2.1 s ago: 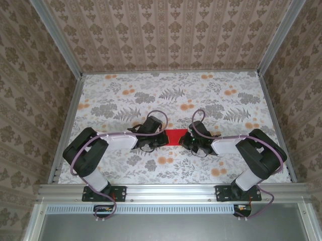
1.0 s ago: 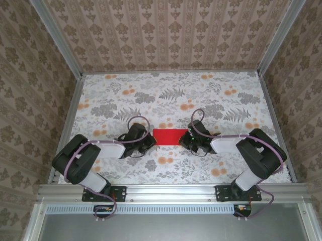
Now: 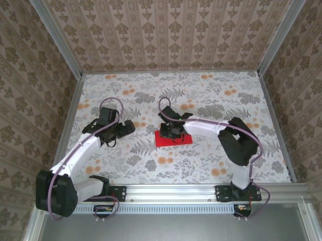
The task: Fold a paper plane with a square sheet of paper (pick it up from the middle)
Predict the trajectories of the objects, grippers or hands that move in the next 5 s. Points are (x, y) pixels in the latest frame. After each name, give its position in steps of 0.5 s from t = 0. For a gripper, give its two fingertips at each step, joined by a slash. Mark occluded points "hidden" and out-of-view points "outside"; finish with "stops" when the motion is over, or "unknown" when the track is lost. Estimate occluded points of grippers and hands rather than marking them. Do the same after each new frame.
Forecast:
red folded paper: (173, 137) (175, 141) (180, 144) (181, 144) (178, 144) (171, 142) (170, 142) (170, 141) (169, 140) stops
robot's left gripper: (115, 135)/(131, 128) (111, 137)/(127, 131) (113, 138)/(129, 131) (122, 138)/(136, 132) (129, 140)/(143, 134) (142, 142)/(152, 138) (151, 149)/(159, 144) (155, 152)/(162, 148) (154, 154)/(161, 149) (154, 152)/(162, 148) (156, 150)/(163, 146)
robot's right gripper: (163, 134)/(167, 135) (154, 135)/(158, 136) (167, 153)/(173, 151) (186, 136)/(195, 138) (180, 133)/(188, 134) (172, 133)/(180, 133) (169, 141)/(177, 141) (170, 139)/(177, 141) stops

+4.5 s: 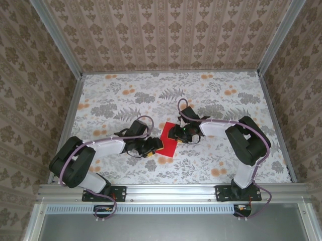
robot's left gripper: (154, 152)/(162, 148) (156, 150)/(163, 146) (161, 144)/(166, 141) (165, 143)/(170, 140) (166, 142)/(169, 139) (166, 143)/(169, 140) (167, 142)/(169, 140) (167, 143)/(170, 141) (172, 142)/(174, 141) stops
robot's right gripper: (170, 138)/(176, 140) (169, 138)/(176, 140) (170, 138)/(175, 140) (171, 139)/(175, 140) (176, 141)/(181, 142) (172, 144)/(177, 145) (172, 144)/(174, 145) (176, 144)/(176, 144) stops

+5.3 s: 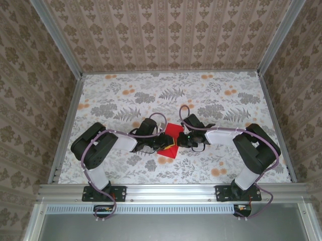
robot's left gripper: (173, 145)/(174, 143) (172, 146)/(173, 145) (171, 146)/(173, 145) (170, 146)/(171, 145) (169, 145)/(171, 145) (169, 144)/(170, 143) (168, 144)/(169, 143) (165, 143)/(166, 142) (153, 141)/(154, 140) (158, 143)/(159, 142) (167, 143)/(168, 142)
robot's right gripper: (178, 144)/(178, 144) (177, 144)/(178, 144) (176, 143)/(179, 144) (178, 145)/(179, 145) (174, 151)/(176, 151) (176, 141)/(181, 142) (172, 140)/(177, 141) (172, 142)/(173, 142) (167, 145)/(167, 145) (171, 143)/(171, 143) (173, 143)/(173, 143)

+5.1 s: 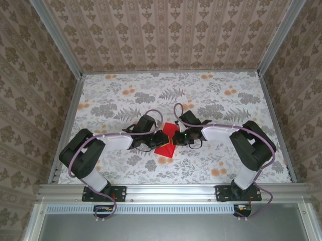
robot's right gripper: (173, 143)/(174, 143) (174, 143)/(174, 143) (175, 143)/(175, 143) (174, 143)/(174, 143) (174, 142)/(174, 142) (173, 141)/(175, 141) (173, 147)/(175, 147) (168, 151)/(169, 151) (168, 152)/(169, 152) (169, 155)/(170, 155) (172, 157)/(173, 157)

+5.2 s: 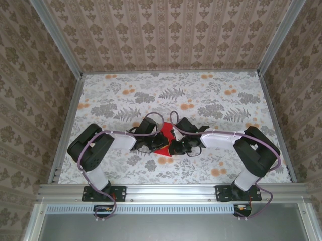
robot's left gripper: (167, 144)/(168, 144) (167, 144)/(168, 144) (163, 142)/(164, 142) (160, 139)/(161, 139) (156, 132)/(156, 132) (160, 137)/(160, 137) (163, 140)/(163, 140) stops
robot's right gripper: (169, 154)/(170, 154) (170, 155)/(171, 155) (170, 155)/(171, 155) (170, 155)/(171, 155) (172, 156)/(172, 156) (169, 150)/(169, 150) (167, 149)/(168, 149) (168, 150)/(168, 150) (175, 158)/(176, 158) (168, 147)/(169, 147) (166, 149)/(167, 149)

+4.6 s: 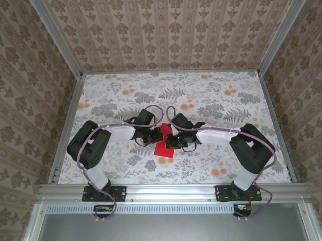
red folded paper: (167, 140) (167, 140) (167, 140) (167, 140) (167, 141) (166, 140) (166, 140) (167, 139) (167, 139) (159, 134) (145, 127)
robot's left gripper: (161, 140)/(161, 140) (161, 140)/(161, 140) (161, 140)/(161, 140) (159, 136)/(162, 135) (148, 141)/(156, 137) (155, 140)/(161, 136) (157, 142)/(163, 138) (163, 140)/(166, 138) (166, 139)/(166, 139) (162, 133)/(162, 133) (146, 123)/(146, 123)
robot's right gripper: (166, 147)/(167, 147) (167, 149)/(167, 149) (171, 158)/(171, 158) (173, 145)/(179, 145) (171, 140)/(177, 140) (173, 139)/(174, 139) (175, 140)/(175, 140) (176, 140)/(176, 140) (179, 132)/(185, 133) (186, 129)/(198, 132) (193, 130)/(208, 133)

